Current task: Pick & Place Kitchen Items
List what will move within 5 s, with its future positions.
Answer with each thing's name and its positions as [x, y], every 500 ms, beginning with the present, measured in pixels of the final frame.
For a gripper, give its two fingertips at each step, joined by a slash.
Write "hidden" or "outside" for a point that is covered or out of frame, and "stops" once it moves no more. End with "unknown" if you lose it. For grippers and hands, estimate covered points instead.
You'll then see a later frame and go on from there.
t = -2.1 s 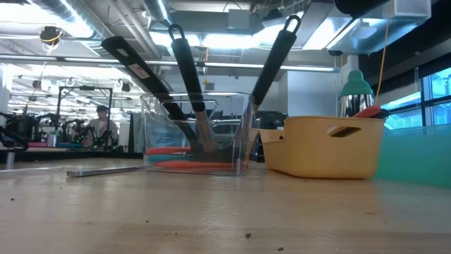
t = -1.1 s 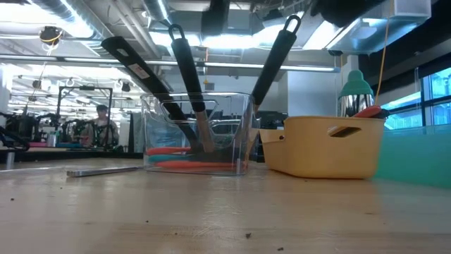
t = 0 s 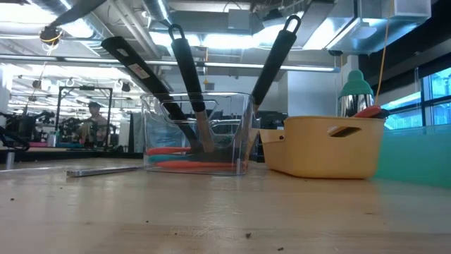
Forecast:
black spatula with metal neck: [78, 11] hidden hidden [253, 15] [244, 21] [273, 28] [287, 32] [268, 8] hidden hidden hidden
clear plastic bin: [197, 134] [197, 134] [197, 134] [197, 134] [197, 134] [199, 134] [209, 134] stops
black utensil with sticker: [166, 99] [166, 99] [166, 99] [166, 99] [166, 99] [166, 99] [178, 99] stops
black loop-handled utensil: [195, 95] [195, 95] [195, 95] [195, 95] [195, 95] [197, 95] [211, 96] stops
black loop-handled utensil: [261, 90] [261, 90] [261, 90] [261, 90] [261, 90] [262, 90] [272, 94] stops

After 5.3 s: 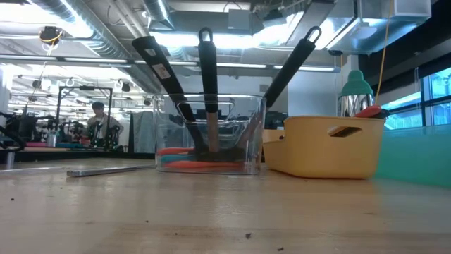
black spatula with metal neck: hidden hidden [322, 14] [339, 26] [357, 48] [349, 59] [339, 47] [322, 28] [277, 21] [252, 10] hidden
left gripper: outside outside outside outside outside outside [208, 16]/[191, 23] [217, 12]/[205, 20] outside outside outside
right gripper: outside outside outside outside [358, 28]/[362, 34] [344, 28]/[348, 34] [321, 18]/[326, 24] [309, 4]/[314, 10] outside outside outside

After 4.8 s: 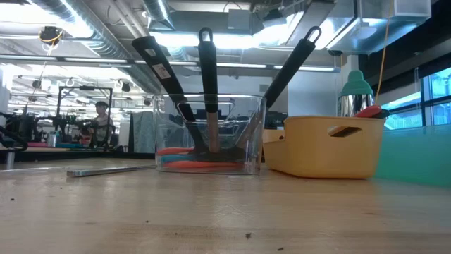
black spatula with metal neck: hidden hidden hidden hidden hidden hidden [300, 4] [279, 11] [211, 9] hidden [257, 4]

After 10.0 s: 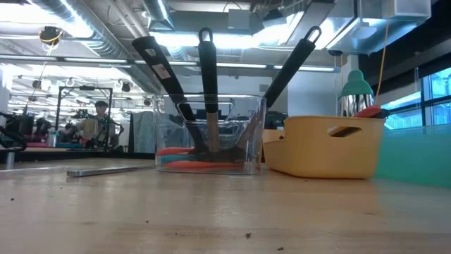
black spatula with metal neck: hidden hidden hidden hidden hidden hidden hidden [161, 23] [182, 25] [205, 42] [222, 64]
black utensil with sticker: [178, 99] [178, 99] [178, 99] [178, 99] [178, 99] [178, 99] [178, 99] [178, 99] [187, 101] [191, 102] [195, 101]
black loop-handled utensil: [211, 96] [211, 96] [211, 96] [211, 96] [211, 96] [211, 96] [211, 96] [211, 96] [217, 98] [220, 99] [223, 99]

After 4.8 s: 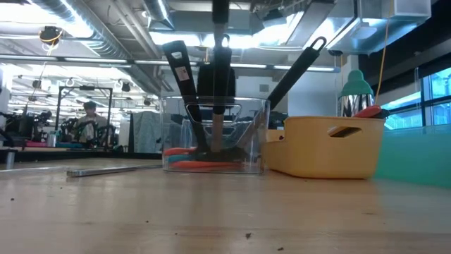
black spatula with metal neck: [218, 56] [229, 76] [240, 96] [244, 106] stops
clear plastic bin: [214, 135] [220, 135] [225, 136] stops
black utensil with sticker: [191, 102] [201, 101] [210, 100] [209, 98] [201, 93] [198, 95] stops
black loop-handled utensil: [220, 99] [227, 100] [233, 101] [237, 101] stops
left gripper: outside outside [265, 75]/[245, 82] [266, 80]/[241, 83] [268, 87]/[236, 84] outside outside outside outside outside outside

